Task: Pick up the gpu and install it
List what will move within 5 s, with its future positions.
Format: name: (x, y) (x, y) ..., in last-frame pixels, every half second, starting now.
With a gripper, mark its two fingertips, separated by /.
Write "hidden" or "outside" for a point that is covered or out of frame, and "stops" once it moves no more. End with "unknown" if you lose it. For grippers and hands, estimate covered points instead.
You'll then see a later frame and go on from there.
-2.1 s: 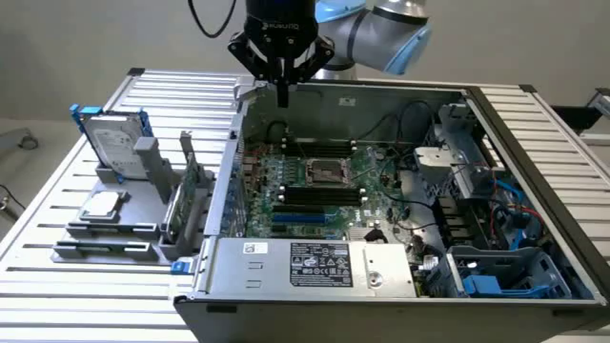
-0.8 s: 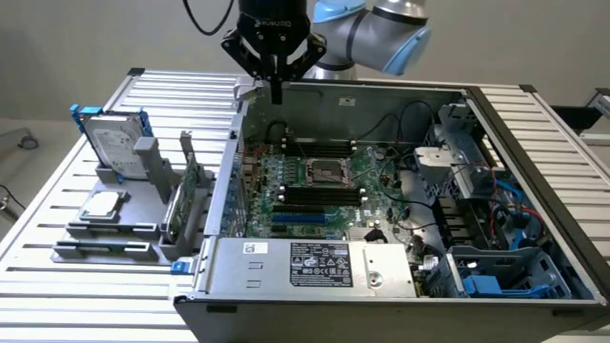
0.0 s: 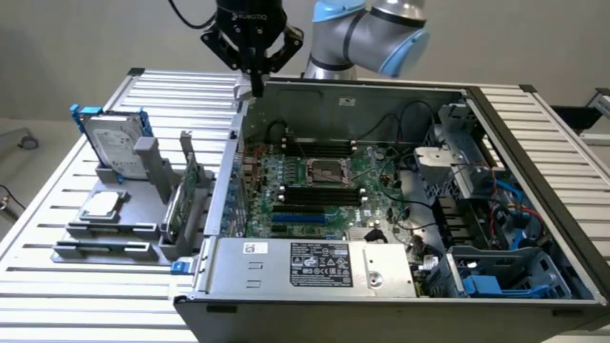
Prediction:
gripper: (259, 93)/(258, 93) (244, 90)/(244, 90) (229, 88)/(228, 88) (214, 86)/(214, 86) (201, 83)/(200, 83) (186, 83)/(186, 83) (178, 86)/(177, 86) (173, 89)/(173, 89) (167, 95)/(167, 95) (163, 103)/(162, 103) (159, 110)/(159, 110)

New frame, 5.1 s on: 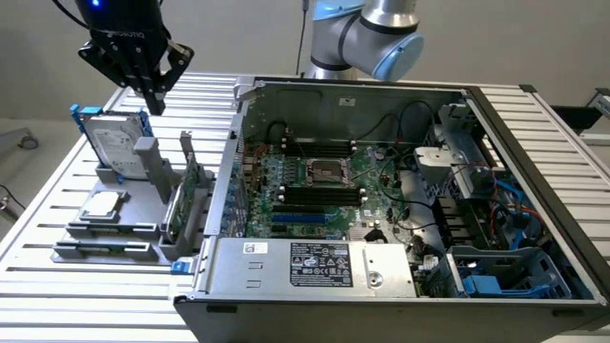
gripper: (159, 111)/(158, 111) (156, 118)/(156, 118) (158, 123)/(157, 123) (161, 128)/(160, 128) (162, 133)/(161, 133) (162, 136)/(162, 136) (162, 136)/(162, 136) (162, 136)/(162, 136) (165, 136)/(158, 136) (172, 137)/(152, 137) (175, 141)/(155, 141)

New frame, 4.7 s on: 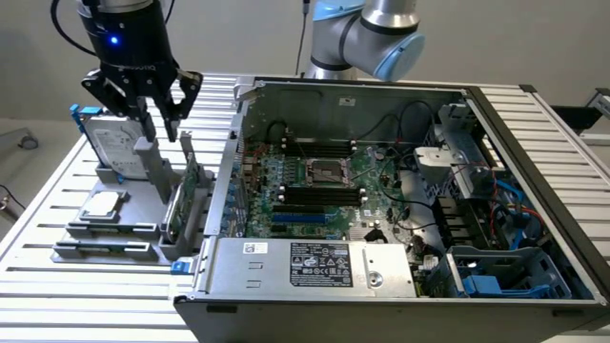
gripper: (173, 139)/(153, 138) (176, 143)/(156, 143) (178, 147)/(159, 147) (179, 150)/(161, 150) (181, 154)/(163, 153) (181, 158)/(163, 157) (178, 162)/(161, 161) (179, 166)/(162, 166) (179, 174)/(161, 173) (179, 180)/(162, 180) (181, 183)/(164, 183)

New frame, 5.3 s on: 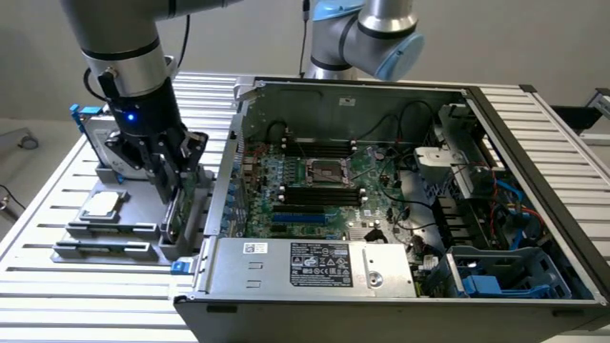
gripper: (183, 185)/(166, 185) (184, 188)/(167, 188) (186, 191)/(169, 191) (188, 192)/(171, 192) (187, 192)/(171, 192) (187, 193)/(171, 193) stops

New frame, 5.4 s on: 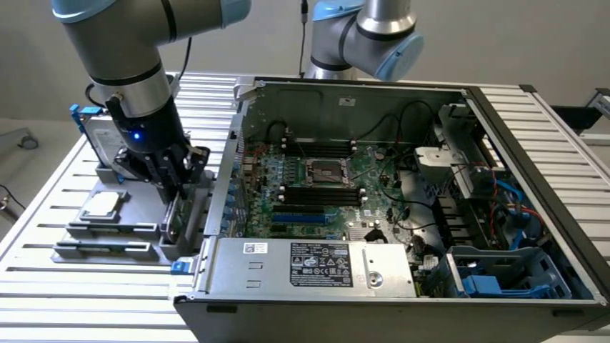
green graphics card: (182, 197) (181, 196) (180, 192) (178, 187) (175, 179) (172, 171) (168, 160) (166, 151) (173, 140) (181, 130) (194, 123)
gripper: (185, 196)/(175, 196) (185, 193)/(175, 193) (184, 188)/(174, 188) (182, 181)/(172, 181) (180, 173)/(169, 173) (176, 163)/(165, 163) (172, 151)/(160, 151) (170, 139)/(158, 139) (176, 127)/(163, 127) (184, 113)/(171, 114) (197, 103)/(184, 104)

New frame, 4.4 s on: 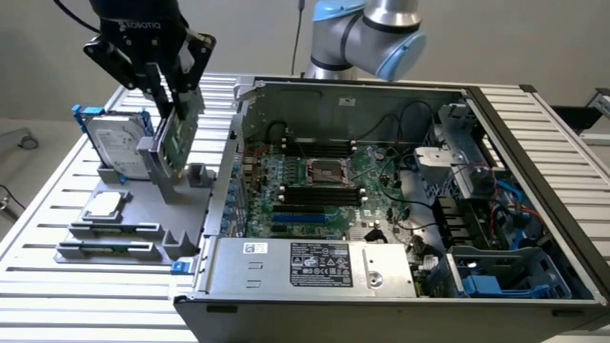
green graphics card: (178, 131) (191, 124) (207, 123) (224, 127) (243, 133) (262, 139) (280, 145) (299, 150) (318, 153) (324, 155) (327, 155)
gripper: (182, 116)/(170, 116) (194, 104)/(181, 104) (211, 105)/(198, 105) (230, 108)/(216, 108) (249, 114)/(236, 114) (269, 120)/(255, 120) (287, 126)/(274, 126) (305, 132)/(292, 132) (322, 136)/(309, 136) (329, 137)/(317, 137) (330, 137)/(318, 137)

